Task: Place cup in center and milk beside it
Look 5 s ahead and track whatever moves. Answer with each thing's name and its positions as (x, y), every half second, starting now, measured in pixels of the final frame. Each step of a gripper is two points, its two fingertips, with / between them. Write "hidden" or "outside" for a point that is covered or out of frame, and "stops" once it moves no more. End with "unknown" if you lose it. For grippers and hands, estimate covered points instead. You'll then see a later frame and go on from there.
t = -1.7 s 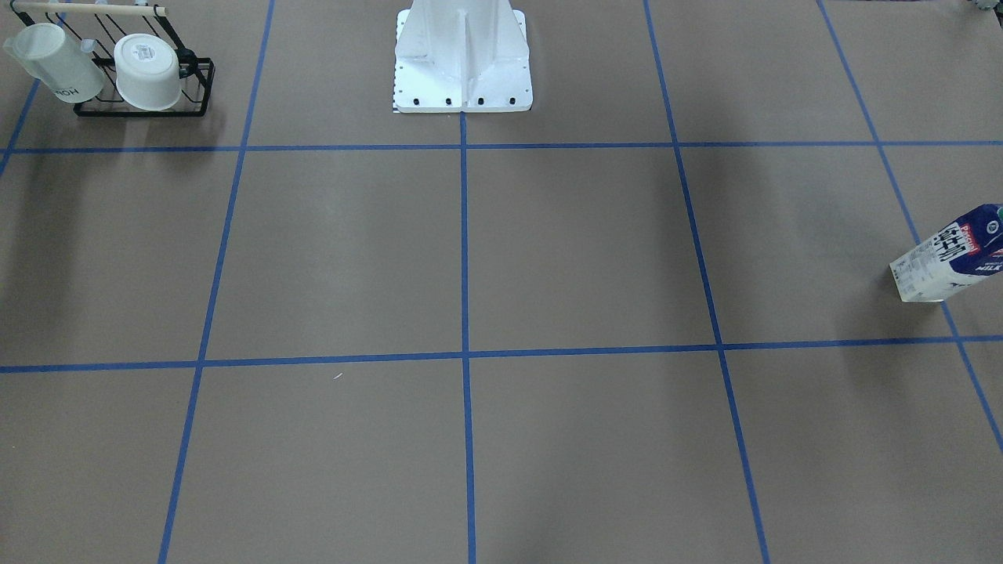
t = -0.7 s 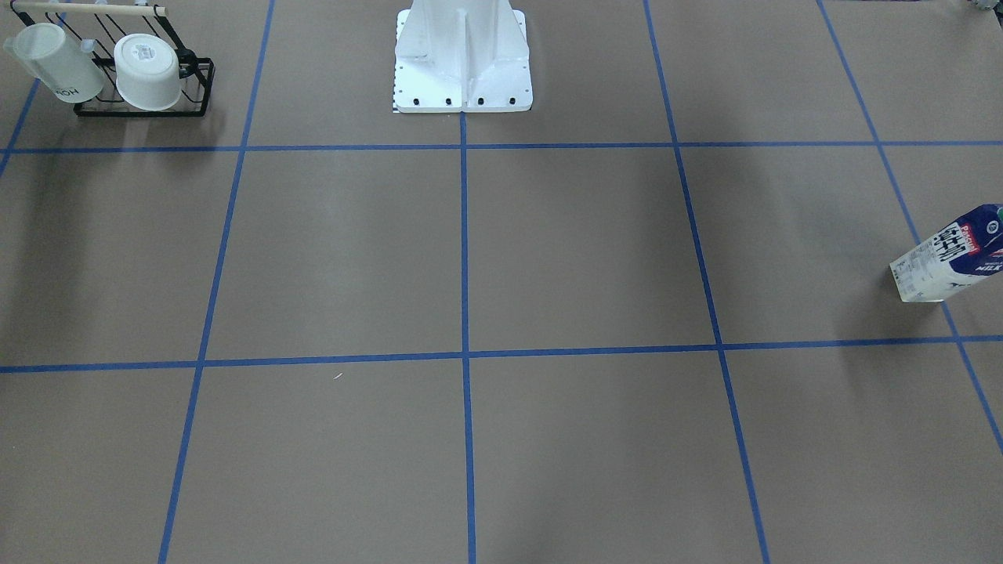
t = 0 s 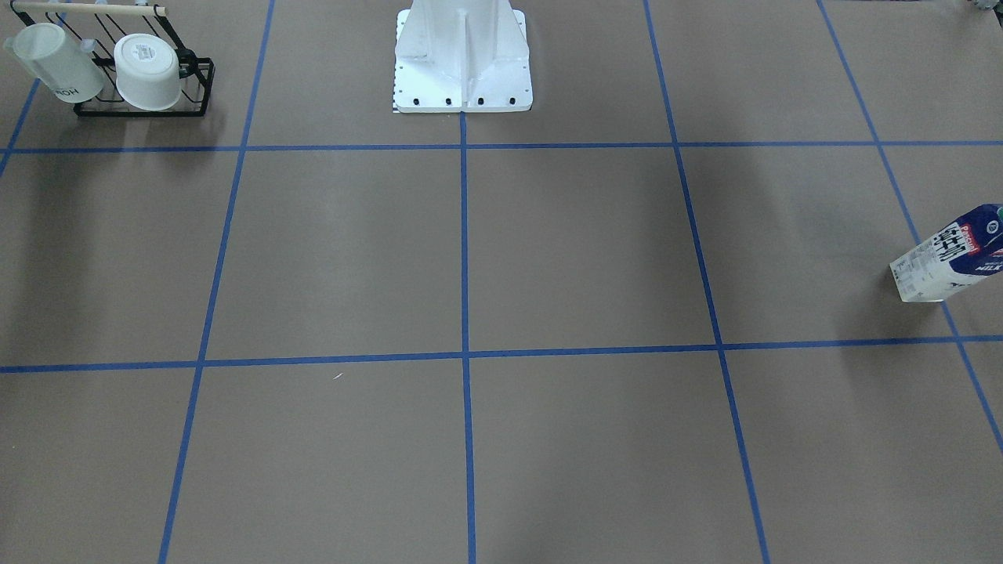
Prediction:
white mug with dark lettering: hidden hidden hidden hidden hidden hidden hidden (113, 332) (202, 302) (347, 253) (449, 220)
left gripper: outside outside outside outside outside outside outside (113, 309)/(130, 307) (207, 280)/(222, 281) (360, 234)/(370, 239) (466, 204)/(474, 211)

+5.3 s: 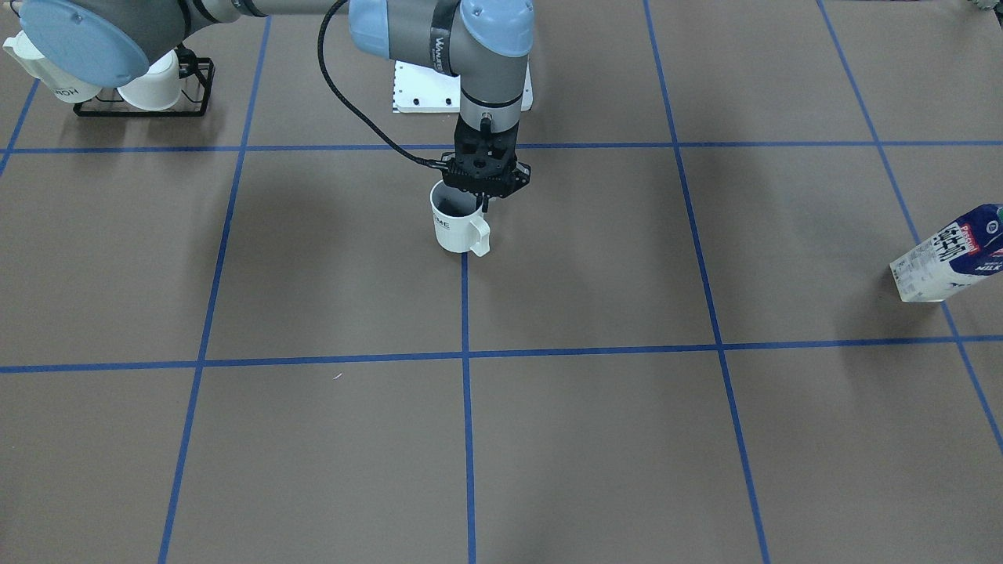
left gripper: (475, 204)/(484, 211) (478, 214)/(494, 221) (453, 234)/(479, 239) (366, 277)/(403, 278) (278, 321)/(327, 317) outside outside outside outside outside outside

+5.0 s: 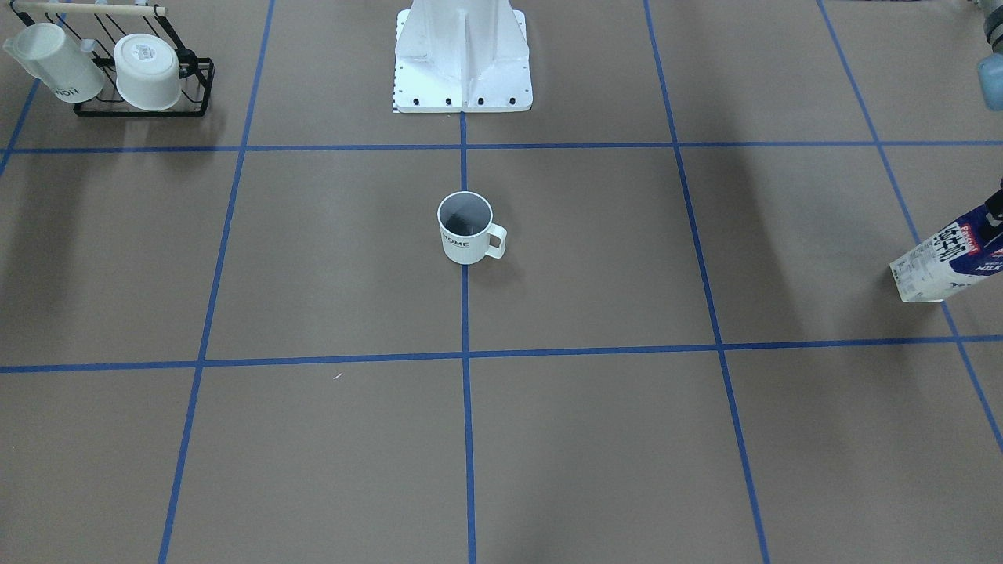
blue and white milk carton: (953, 255) (954, 256) (937, 259) (878, 267) (818, 273) (687, 243) (583, 218) (544, 207) (534, 208) stops
right gripper: outside outside (966, 242)/(987, 240) (905, 251)/(941, 246) (843, 259)/(891, 251) (697, 225)/(742, 217) (581, 198)/(623, 190) (535, 187)/(576, 180) (526, 189)/(566, 185) (541, 181)/(597, 182) (569, 175)/(642, 181)

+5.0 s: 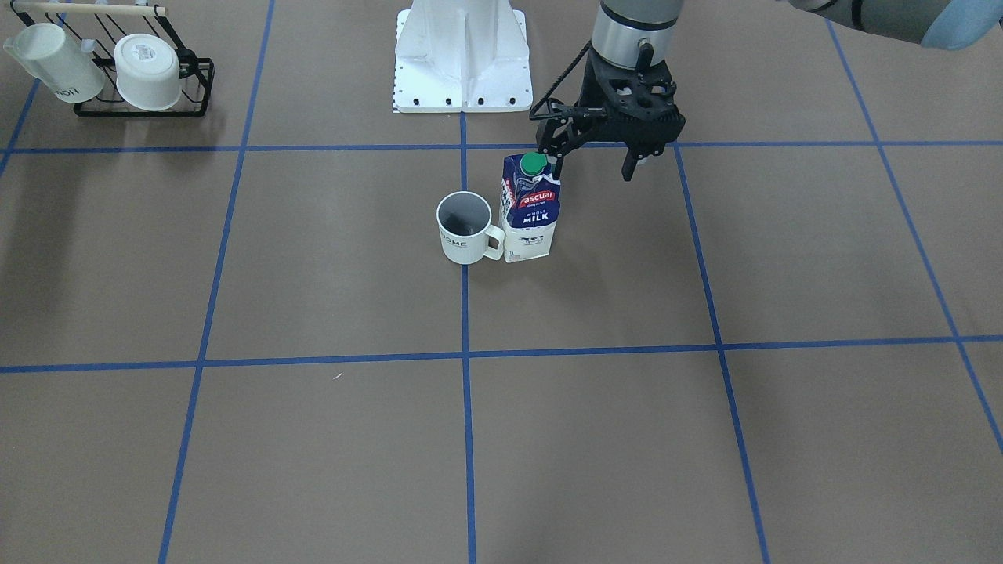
right gripper: (555, 174)/(627, 179) (775, 198)/(853, 208) outside outside outside outside outside outside outside outside outside

